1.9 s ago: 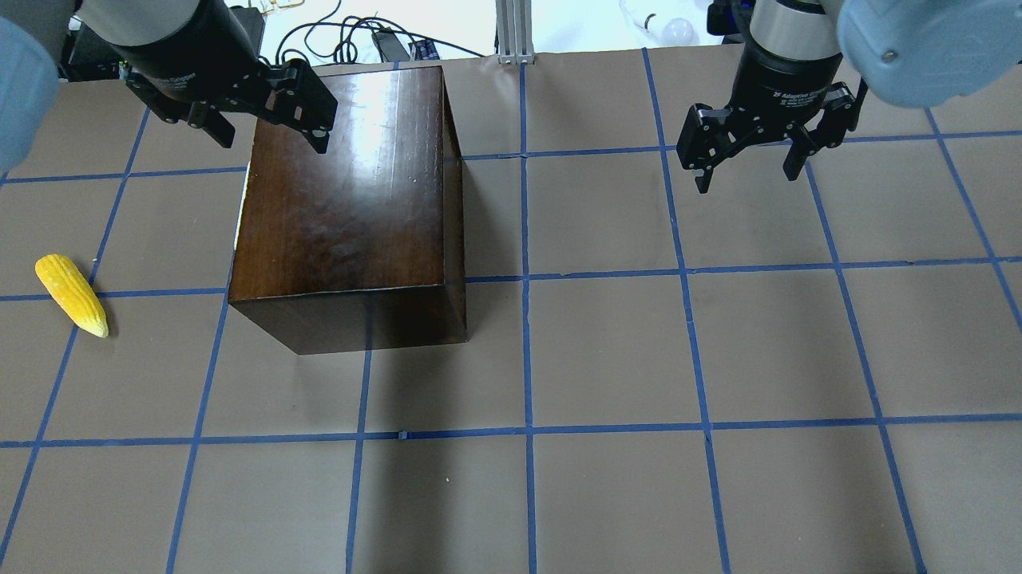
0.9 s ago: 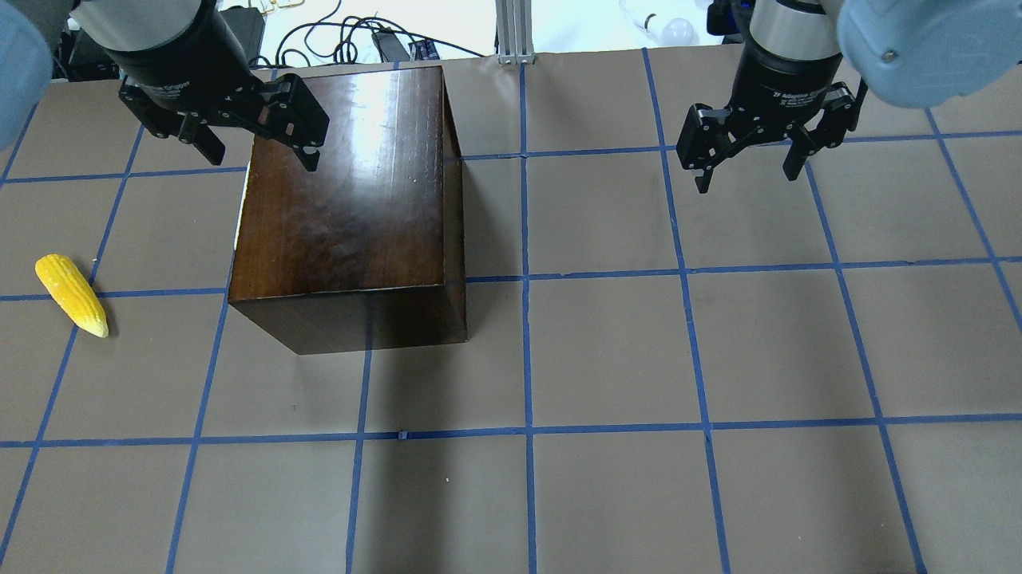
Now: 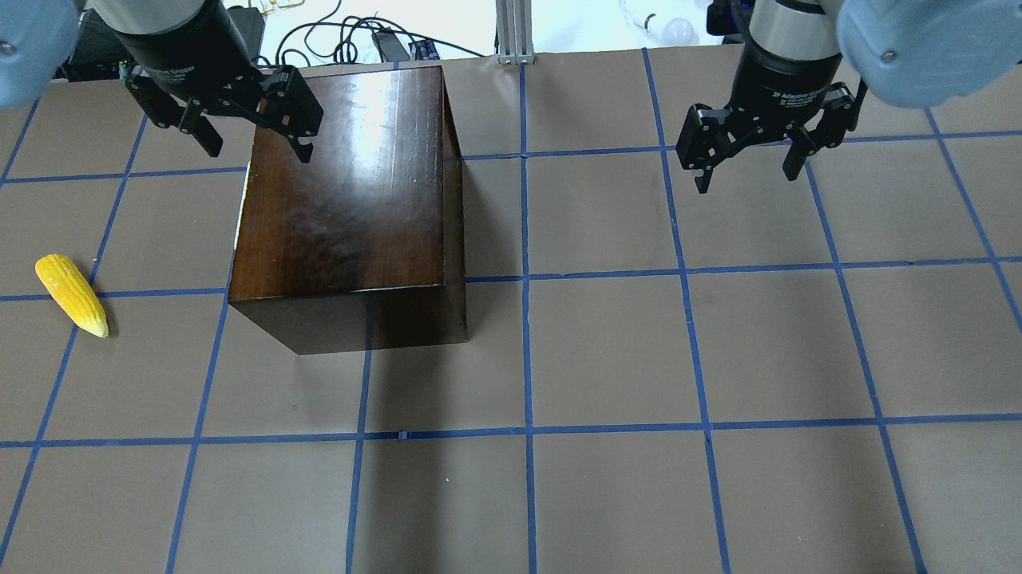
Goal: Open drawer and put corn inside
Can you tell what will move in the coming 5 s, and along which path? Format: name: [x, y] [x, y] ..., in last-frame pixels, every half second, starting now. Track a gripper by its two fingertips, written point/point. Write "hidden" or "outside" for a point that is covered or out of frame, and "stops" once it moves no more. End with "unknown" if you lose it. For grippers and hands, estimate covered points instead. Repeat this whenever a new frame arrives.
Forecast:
robot's left gripper: [222, 151]/[305, 155] [175, 148]/[252, 148] [130, 163]/[193, 162] [156, 180]/[208, 176] [176, 193]/[225, 188] [189, 202]/[236, 194] [194, 208]/[241, 198] [201, 211]/[248, 201] [204, 214]/[250, 203] [206, 220]/[251, 208] [211, 228]/[256, 216]

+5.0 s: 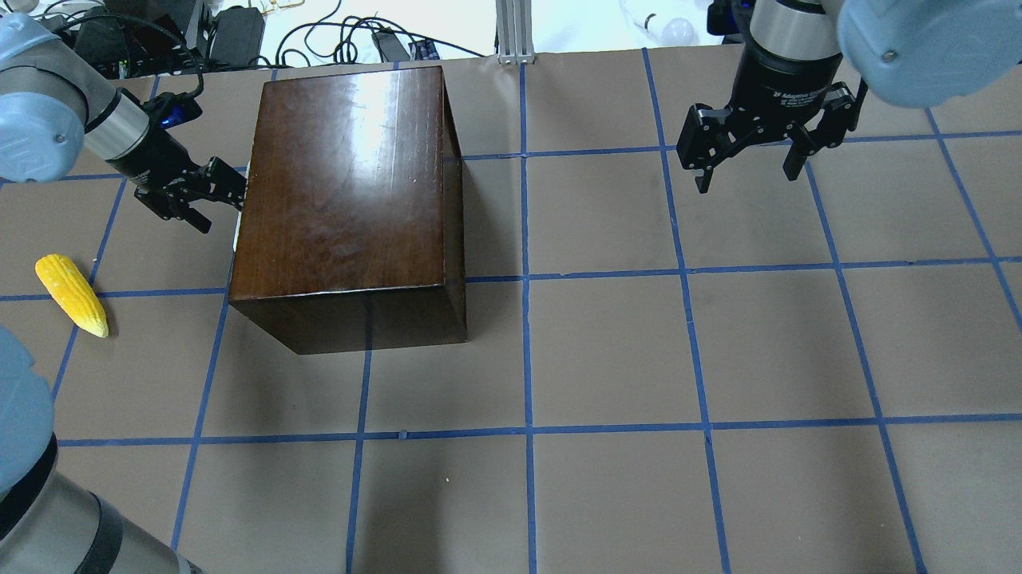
wooden drawer with dark front: hidden hidden hidden [265, 211] [245, 213] [233, 214] stops
robot's left gripper: [211, 228]/[256, 216] [211, 230]/[256, 218] [195, 233]/[239, 221] [175, 234]/[220, 221] [155, 237]/[199, 223] [141, 238]/[185, 224] [130, 232]/[174, 218] [84, 222]/[135, 213] [11, 244]/[64, 247] [1, 253]/[51, 261] [19, 278]/[69, 280]

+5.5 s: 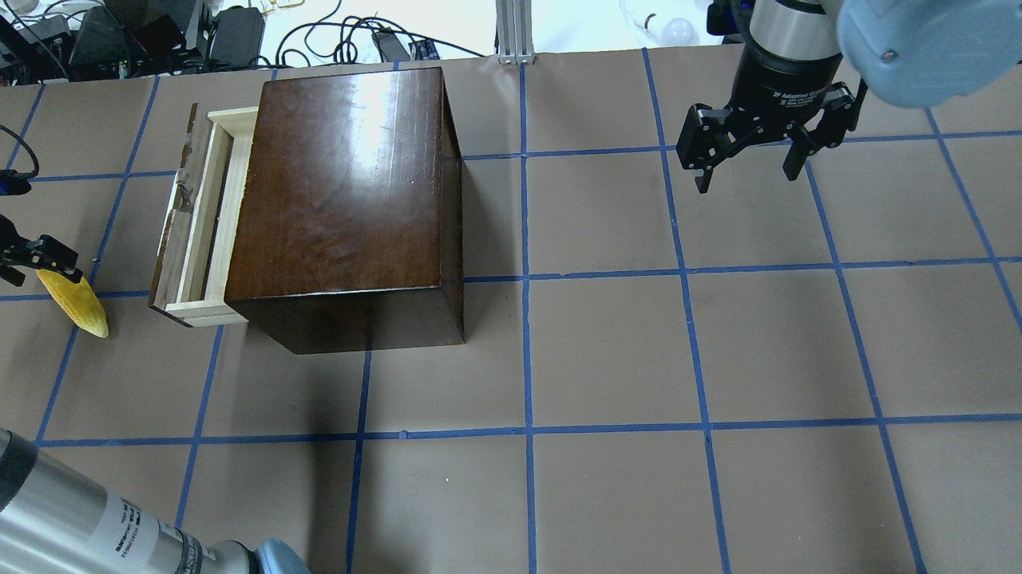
yellow corn cob: [72, 295] [71, 299] [71, 302] [71, 293] [74, 255] [77, 217] [108, 184] [176, 181] [199, 197] [213, 208] [220, 212]
robot's left gripper: [24, 281]/[77, 278] [45, 279]/[94, 274] [64, 282]/[90, 279] [65, 278]/[80, 277] [36, 253]/[52, 252] [30, 194]/[48, 194] [115, 151]/[133, 154] [185, 147]/[203, 149] [204, 167]/[222, 168] [194, 171]/[234, 175] [172, 155]/[231, 161]

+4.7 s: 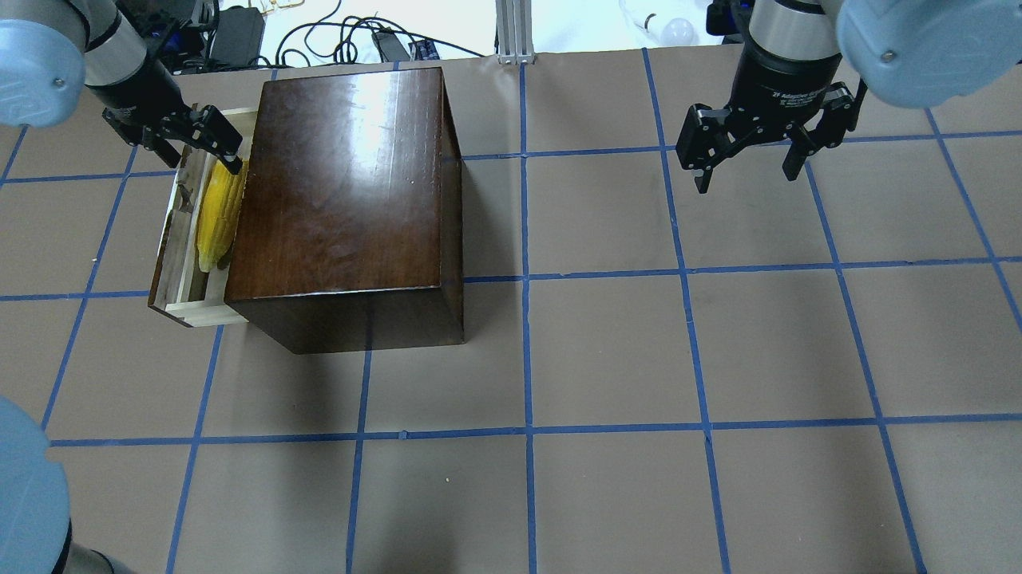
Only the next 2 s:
robot's left gripper: [179, 163]/[236, 169] [171, 145]/[231, 153] [204, 142]/[276, 149] [245, 149]/[328, 155] [222, 145]/[310, 150]

